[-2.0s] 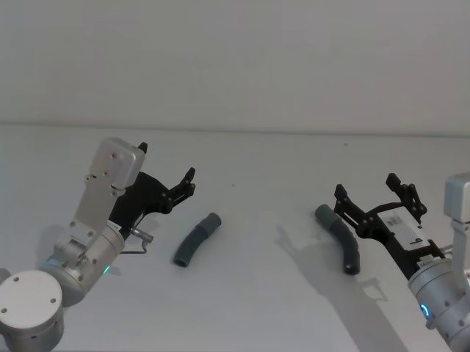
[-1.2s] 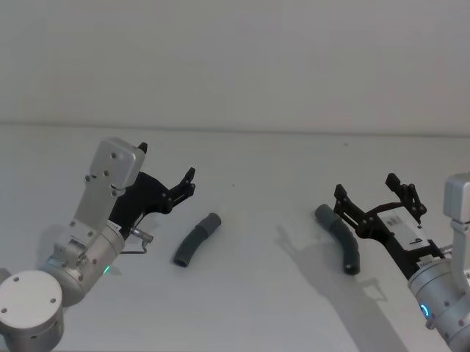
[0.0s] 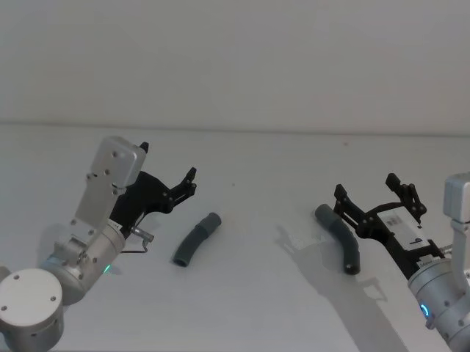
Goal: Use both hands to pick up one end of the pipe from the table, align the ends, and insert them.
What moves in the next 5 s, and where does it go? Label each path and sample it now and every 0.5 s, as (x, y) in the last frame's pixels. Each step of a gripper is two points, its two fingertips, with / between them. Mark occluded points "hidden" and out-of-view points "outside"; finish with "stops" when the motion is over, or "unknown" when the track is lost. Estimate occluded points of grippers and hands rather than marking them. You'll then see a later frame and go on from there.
left gripper: (145, 144)/(194, 169) (160, 147)/(205, 175) (168, 164)/(208, 195) (177, 181)/(212, 215) (182, 191)/(215, 225) (186, 196)/(221, 226) (189, 203)/(224, 229) (190, 207)/(225, 232) (191, 209)/(226, 233) (193, 212)/(227, 234) (196, 215)/(225, 233)

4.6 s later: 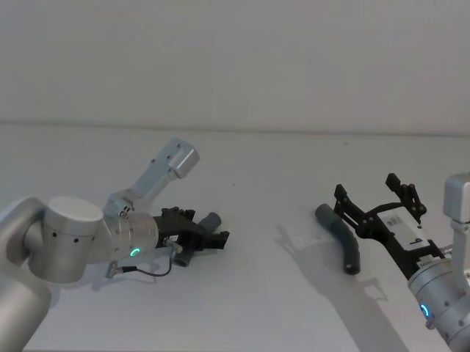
left gripper: (193, 213)/(228, 234) (197, 215)/(224, 232) (201, 218)/(220, 231) stops
right gripper: (339, 186)/(391, 175) (338, 185)/(390, 173) (338, 185)/(389, 171) (337, 185)/(386, 168) (339, 196)/(384, 172) (343, 213)/(383, 187) (334, 217)/(373, 193) (325, 221)/(363, 199) (320, 228)/(357, 208) (318, 237)/(356, 219) (317, 239)/(355, 223)

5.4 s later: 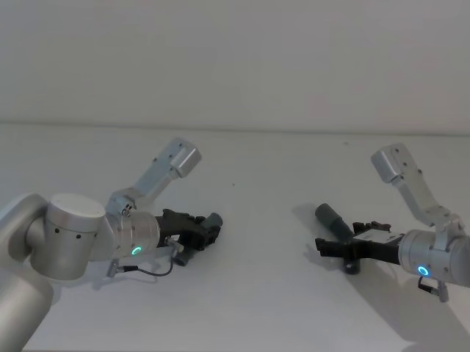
grey hose with white connector: (202, 234) (202, 234) (202, 234) (202, 234) (205, 228) (209, 217) (211, 214) (212, 210) (215, 212) (219, 223) (220, 228)
grey corrugated hose: (342, 236) (339, 237) (336, 239) (335, 241) (334, 234) (332, 222) (328, 219) (325, 215) (323, 220) (324, 236) (329, 242)
left gripper: (203, 219)/(218, 230) (203, 219)/(218, 230) (203, 219)/(218, 230) (203, 219)/(218, 230) (207, 213)/(221, 223) (213, 203)/(227, 214) (218, 199)/(230, 213) (223, 196)/(233, 212) (228, 198)/(236, 217) (234, 208)/(240, 228) (236, 214)/(242, 235)
right gripper: (317, 241)/(355, 225) (322, 239)/(349, 227) (328, 239)/(344, 229) (330, 240)/(342, 230) (330, 233)/(342, 224) (328, 222)/(339, 212) (324, 220)/(333, 207) (320, 217)/(328, 201) (318, 222)/(324, 204) (319, 239)/(323, 220) (323, 246)/(326, 227)

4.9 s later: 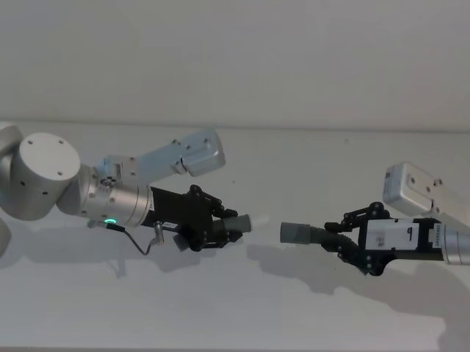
grey hose with white connector: (220, 227) (221, 232) (226, 232) (228, 231) (229, 231) (230, 231) (231, 230) (232, 231) (233, 231) (236, 231) (239, 230)
left gripper: (236, 213)/(242, 234) (237, 219)/(242, 239) (242, 219)/(247, 239) (244, 218)/(248, 238) (245, 218)/(249, 238) (246, 218)/(250, 238) (247, 217)/(251, 237) (248, 219)/(252, 238) (249, 219)/(253, 238) (253, 218)/(257, 238) (256, 217)/(260, 237)

